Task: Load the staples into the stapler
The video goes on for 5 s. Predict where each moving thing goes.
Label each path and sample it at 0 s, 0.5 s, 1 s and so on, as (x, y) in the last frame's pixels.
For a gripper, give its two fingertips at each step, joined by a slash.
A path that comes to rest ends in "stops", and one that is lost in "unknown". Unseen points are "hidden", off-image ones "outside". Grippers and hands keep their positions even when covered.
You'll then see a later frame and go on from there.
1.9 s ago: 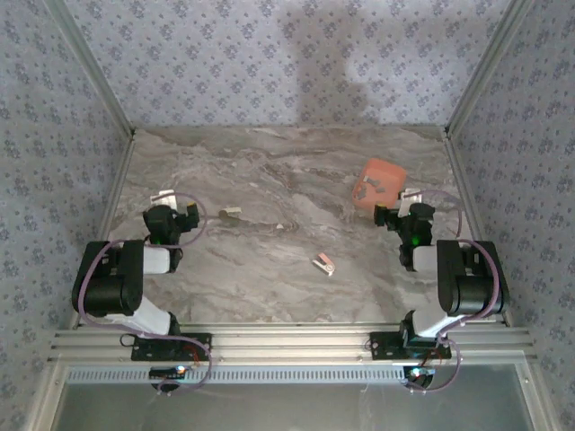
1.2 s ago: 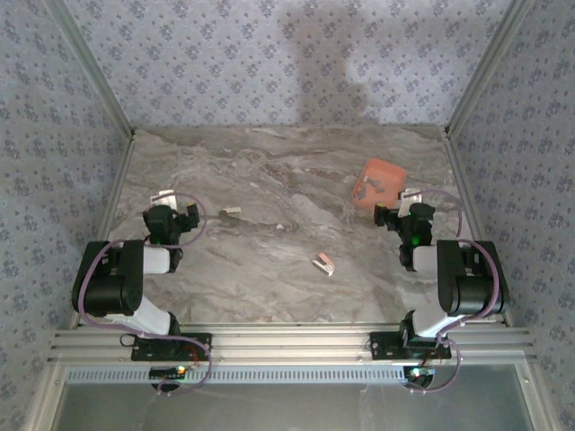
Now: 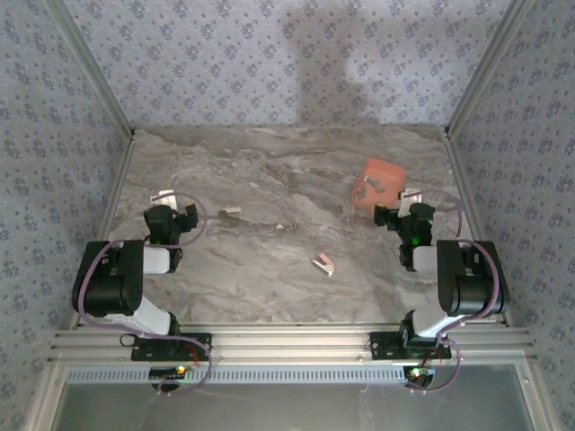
pink plastic tray: (379, 187) (379, 187) (379, 187) (379, 187) (379, 187) (371, 187) (363, 198) (361, 199) (358, 201) stops
robot's left gripper: (159, 209)/(187, 205) (166, 179)/(190, 175) (209, 198)/(228, 197) (216, 199)/(234, 198) (219, 202)/(237, 200) (221, 204)/(239, 202) (221, 208)/(239, 207) (218, 216)/(236, 215) (220, 224)/(238, 223) stops
robot's right gripper: (382, 205)/(412, 205) (384, 176)/(415, 181) (361, 170)/(388, 176) (356, 170)/(376, 175) (353, 181)/(364, 183) (348, 188)/(351, 188) (342, 204)/(343, 203) (330, 211)/(340, 209) (311, 245)/(327, 231) (317, 267)/(333, 253) (324, 277)/(336, 266)

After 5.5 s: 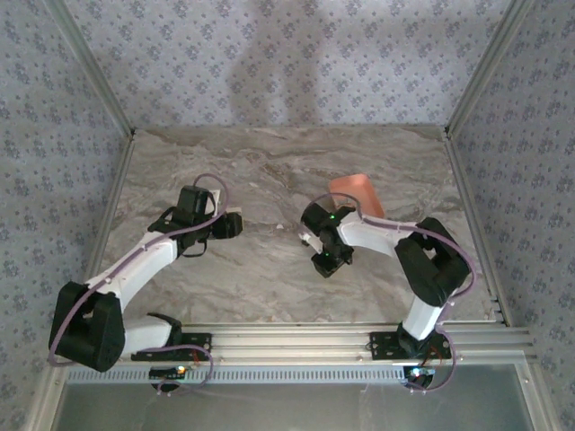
pink and white stapler: hidden (297, 234) (280, 229) (281, 227) (281, 225) (279, 231) (278, 233) (279, 232) (285, 230) (287, 223) (287, 219)
robot's left gripper: (221, 225)/(239, 223) (256, 224)/(270, 225) (273, 224)/(284, 227) (278, 222)/(287, 225) (282, 222)/(284, 223) (274, 229)/(276, 234) (272, 233)/(274, 238) (273, 233)/(274, 238) (274, 230)/(275, 235) (275, 223)/(277, 228) (274, 219)/(276, 223)
robot's right gripper: (326, 271)/(333, 265) (301, 242)/(307, 235) (288, 234)/(294, 227) (286, 231)/(291, 224) (286, 235)/(297, 220) (301, 231)/(315, 220) (280, 239)/(296, 233) (278, 235)/(293, 230) (303, 227)/(317, 230) (309, 208)/(317, 217) (296, 202)/(300, 209)

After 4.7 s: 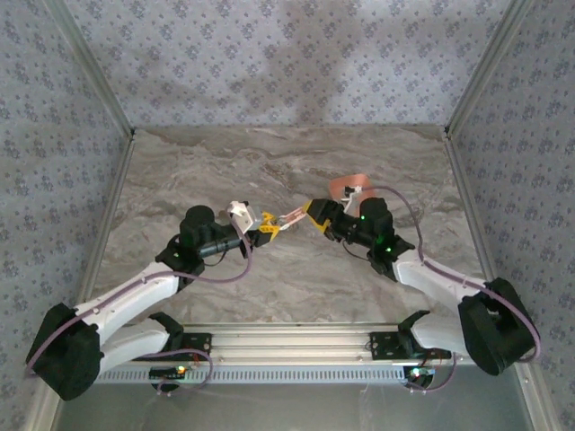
robot's left gripper: (275, 221)/(277, 225) (274, 218)/(276, 223) (263, 212)/(276, 229) (268, 217)/(281, 230) (280, 224)/(290, 235) (285, 213)/(297, 227) (290, 212)/(301, 221) (293, 220)/(301, 226) (296, 221)/(302, 226) (297, 220)/(302, 224) (292, 216)/(297, 219)
robot's right gripper: (304, 207)/(310, 216) (293, 203)/(296, 208) (304, 201)/(306, 202) (310, 210)/(312, 207) (303, 209)/(305, 205) (301, 203)/(305, 202) (299, 206)/(303, 206) (299, 204)/(302, 204) (298, 204)/(302, 204) (299, 203)/(302, 203) (302, 197)/(314, 200)

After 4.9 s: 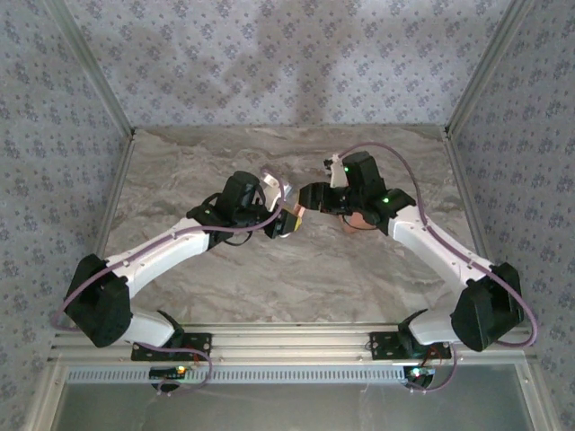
robot's left gripper: (294, 217)/(299, 221) (275, 213)/(281, 214) (290, 212)/(297, 212) (296, 214)/(302, 214) (292, 215)/(305, 215) (293, 215)/(304, 215) (295, 215)/(304, 215) (294, 214)/(307, 213) (280, 209)/(298, 206) (217, 222)/(232, 206) (216, 228)/(226, 208)
robot's right gripper: (298, 198)/(309, 201) (319, 202)/(331, 206) (331, 210)/(343, 214) (336, 212)/(348, 216) (338, 212)/(350, 217) (339, 212)/(351, 216) (340, 211)/(352, 216) (341, 212)/(353, 216) (341, 212)/(353, 216) (329, 216)/(342, 220) (327, 216)/(339, 220)

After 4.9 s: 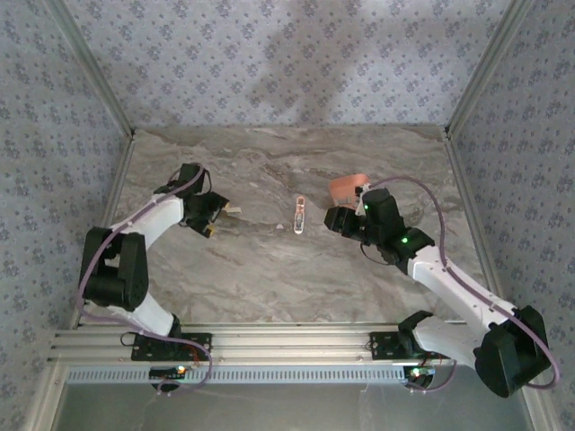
small staple box: (231, 212) (231, 212) (231, 212) (231, 212) (240, 211) (250, 209) (263, 206) (273, 209) (279, 211) stops
robot's left gripper: (214, 228)/(225, 208) (221, 221)/(231, 200) (225, 226)/(235, 203) (231, 222)/(237, 206) (234, 221)/(238, 211) (246, 220)/(251, 209) (264, 213)/(269, 202) (271, 214)/(276, 203) (277, 216)/(282, 204) stops
robot's right gripper: (327, 216)/(339, 220) (327, 215)/(340, 219) (331, 212)/(343, 217) (333, 211)/(345, 215) (333, 211)/(345, 215) (329, 212)/(342, 216) (315, 218)/(328, 220) (300, 220)/(312, 222) (287, 215)/(300, 216) (283, 209)/(292, 209) (284, 203)/(287, 203)

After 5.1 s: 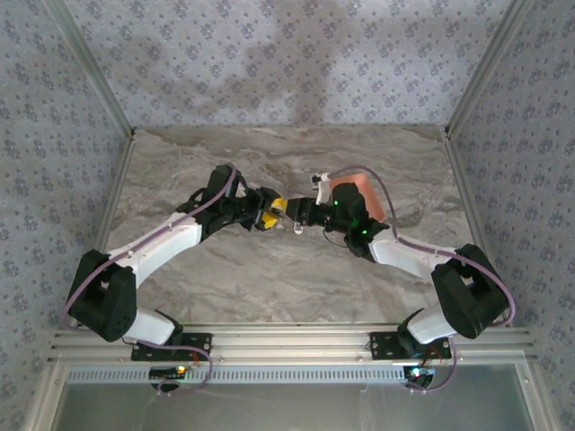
small staple box: (279, 212) (281, 212) (285, 212) (294, 213) (283, 209) (270, 208) (267, 210) stops
robot's left gripper: (278, 217)/(282, 202) (277, 215)/(282, 201) (272, 224)/(281, 201) (260, 235)/(277, 224) (271, 232)/(287, 228) (269, 224)/(283, 221) (261, 226)/(276, 220) (242, 207)/(262, 206) (251, 208)/(267, 214) (259, 208)/(270, 213) (259, 211)/(269, 214)
robot's right gripper: (284, 204)/(288, 204) (283, 203)/(286, 203) (291, 205)/(293, 205) (302, 206)/(304, 206) (293, 204)/(294, 204) (291, 205)/(292, 205) (293, 203)/(294, 203) (297, 217)/(307, 217) (313, 220)/(323, 221) (323, 221)/(332, 222) (326, 221)/(334, 222)

